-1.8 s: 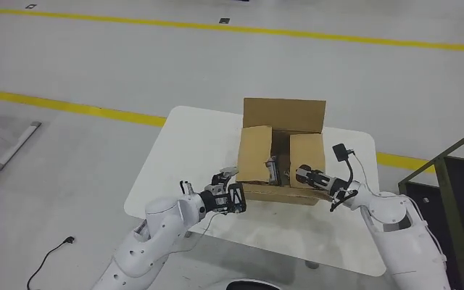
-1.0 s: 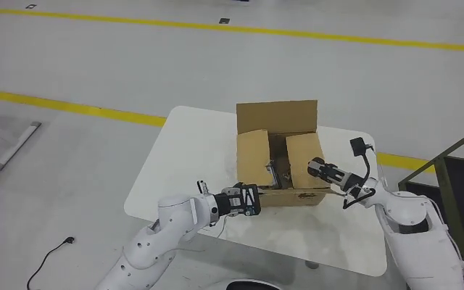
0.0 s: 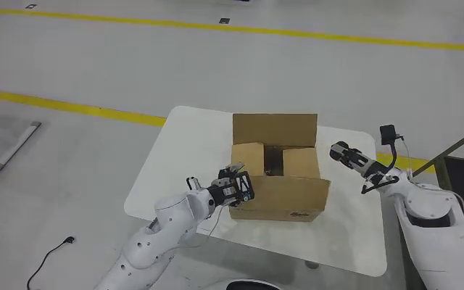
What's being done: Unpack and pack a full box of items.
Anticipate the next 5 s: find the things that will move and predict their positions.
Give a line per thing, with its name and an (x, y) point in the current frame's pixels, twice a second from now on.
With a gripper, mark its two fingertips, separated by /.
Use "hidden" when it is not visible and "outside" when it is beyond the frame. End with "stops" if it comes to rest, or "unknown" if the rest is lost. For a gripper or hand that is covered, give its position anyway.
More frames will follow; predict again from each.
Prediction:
brown cardboard box: (276, 173) (276, 173) (276, 173) (276, 173) (275, 174) (275, 180) stops
robot's left gripper: (239, 159)/(251, 197) (238, 156)/(250, 194) (233, 152)/(246, 191) (233, 152)/(245, 190) (230, 151)/(243, 190) (226, 149)/(240, 186) (216, 150)/(233, 187) (214, 151)/(231, 187) (208, 157)/(221, 194) (205, 169)/(220, 202) (203, 168)/(221, 199)
robot's right gripper: (330, 146)/(330, 146) (331, 124)/(331, 124) (310, 125)/(310, 125) (329, 117)/(329, 117) (311, 126)/(311, 126) (307, 131)/(307, 131) (291, 153)/(292, 153) (275, 157)/(276, 157) (277, 163)/(277, 163) stops

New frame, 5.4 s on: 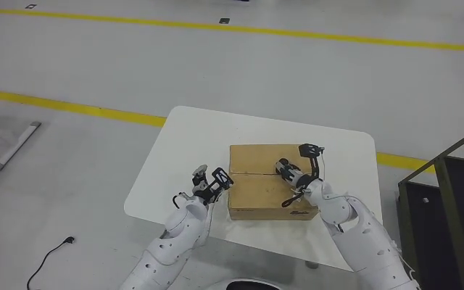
robot's left gripper: (200, 164)/(223, 190) (190, 151)/(217, 173) (187, 138)/(217, 158) (200, 128)/(232, 150) (220, 125)/(252, 152) (245, 130)/(273, 161) (267, 135)/(291, 169) (279, 135)/(304, 171) (276, 127)/(302, 162) (204, 127)/(239, 155) (182, 143)/(218, 169)
robot's right gripper: (275, 164)/(275, 164) (274, 165)/(275, 165) (275, 166)/(275, 166) (279, 163)/(280, 163) (287, 162)/(287, 163) (317, 156)/(317, 157) (340, 164)/(340, 164) (345, 161)/(345, 161) (342, 161)/(348, 168) (319, 163)/(316, 182) (302, 175)/(306, 193)

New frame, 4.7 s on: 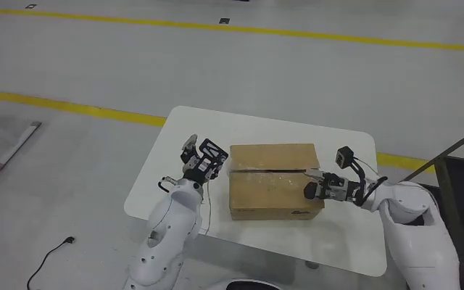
robot's left gripper: (188, 135)/(224, 161) (184, 145)/(219, 171) (187, 145)/(221, 171) (185, 145)/(219, 171) (184, 143)/(218, 169) (183, 141)/(217, 167) (182, 142)/(217, 167) (180, 142)/(215, 168) (177, 143)/(213, 167) stops
robot's right gripper: (306, 170)/(305, 192) (296, 178)/(303, 194) (286, 181)/(291, 189) (287, 173)/(287, 173) (302, 174)/(302, 174) (285, 175)/(292, 184) (269, 171)/(276, 183) (259, 164)/(269, 181) (249, 168)/(257, 175) (246, 170)/(254, 176) (244, 175)/(250, 179)

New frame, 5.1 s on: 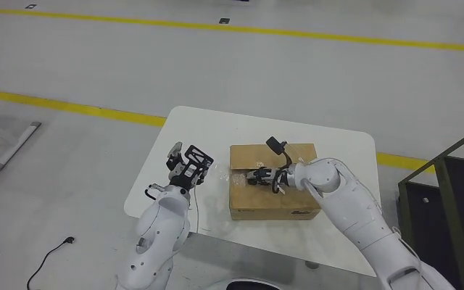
clear packing tape strip: (268, 178) (268, 168) (268, 173) (268, 178) (268, 179) (268, 179) (268, 176) (268, 175) (268, 178) stops
robot's left gripper: (173, 143)/(209, 167) (171, 142)/(207, 166) (170, 141)/(207, 165) (171, 140)/(207, 164) (170, 141)/(206, 165) (170, 141)/(206, 165) (174, 141)/(209, 166) (170, 141)/(206, 166) (173, 140)/(209, 165) (177, 140)/(212, 167) (187, 143)/(207, 163)
robot's right gripper: (244, 176)/(248, 178) (248, 165)/(248, 165) (252, 173)/(263, 178) (263, 172)/(278, 186) (251, 179)/(263, 189) (247, 178)/(257, 185) (247, 179)/(250, 181) (250, 167)/(251, 167) (267, 157)/(267, 157) (269, 179)/(270, 180) (259, 181)/(269, 189)

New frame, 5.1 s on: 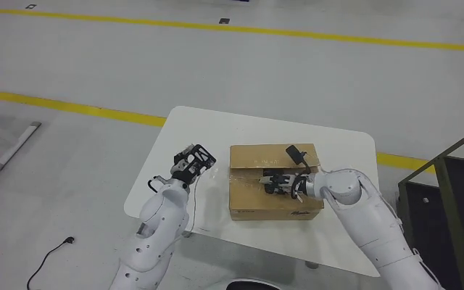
clear packing tape strip: (268, 181) (268, 182) (268, 183) (269, 177) (270, 173) (269, 171) (268, 170) (267, 170) (267, 172) stops
robot's left gripper: (187, 144)/(201, 157) (199, 157)/(199, 157) (201, 157)/(201, 157) (194, 151)/(206, 161) (212, 149)/(240, 185) (201, 145)/(231, 178) (190, 141)/(225, 171) (187, 140)/(222, 169) (183, 143)/(218, 171) (180, 144)/(215, 171) (177, 147)/(212, 173)
robot's right gripper: (258, 180)/(267, 188) (250, 175)/(263, 189) (250, 180)/(257, 184) (249, 171)/(250, 171) (253, 167)/(253, 167) (254, 159)/(254, 159) (243, 154)/(244, 154) (234, 147)/(234, 147) (242, 154)/(242, 154) (236, 169)/(258, 166) (224, 174)/(251, 167)

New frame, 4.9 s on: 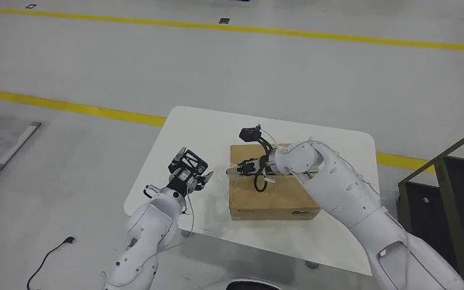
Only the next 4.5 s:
clear packing tape strip: (268, 175) (269, 174) (265, 170) (262, 166) (265, 166) (268, 167) (271, 168) stops
robot's left gripper: (179, 148)/(213, 174) (174, 147)/(210, 172) (175, 147)/(211, 173) (181, 147)/(215, 175) (187, 147)/(221, 175) (193, 148)/(225, 177) stops
robot's right gripper: (226, 173)/(253, 167) (226, 174)/(240, 169) (233, 159)/(237, 158) (248, 150)/(248, 150) (268, 152)/(268, 152) (279, 161)/(279, 161) (289, 158)/(290, 158) (288, 158)/(288, 158) (287, 158)/(287, 158) (290, 159)/(290, 159)

